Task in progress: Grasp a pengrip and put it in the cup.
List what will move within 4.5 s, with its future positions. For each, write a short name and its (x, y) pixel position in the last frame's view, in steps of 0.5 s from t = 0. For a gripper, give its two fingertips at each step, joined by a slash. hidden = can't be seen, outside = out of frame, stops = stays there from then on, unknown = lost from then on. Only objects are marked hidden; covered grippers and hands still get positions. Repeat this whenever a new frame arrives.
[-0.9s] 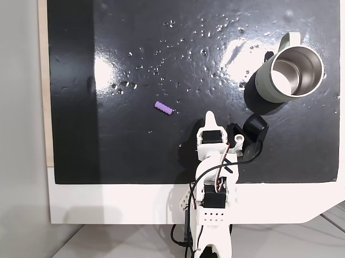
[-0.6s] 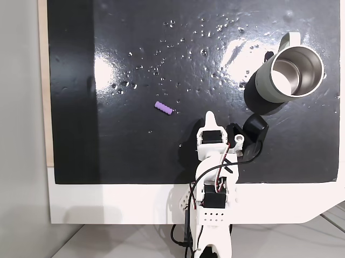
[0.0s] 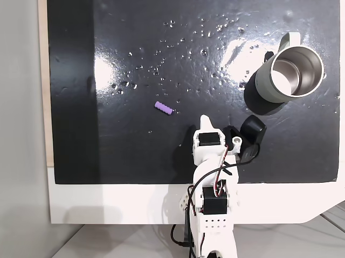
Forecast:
purple pen grip: (163, 108) (163, 108) (163, 108) hidden hidden hidden hidden hidden hidden (252, 102)
gripper: (207, 117)/(207, 117) (190, 116)/(190, 116) (174, 114)/(178, 102) (163, 109)/(169, 91) (165, 110)/(171, 93) (167, 113)/(172, 98) (166, 110)/(167, 107) (164, 107)/(164, 107) (196, 103)/(196, 102) (266, 98)/(266, 98)

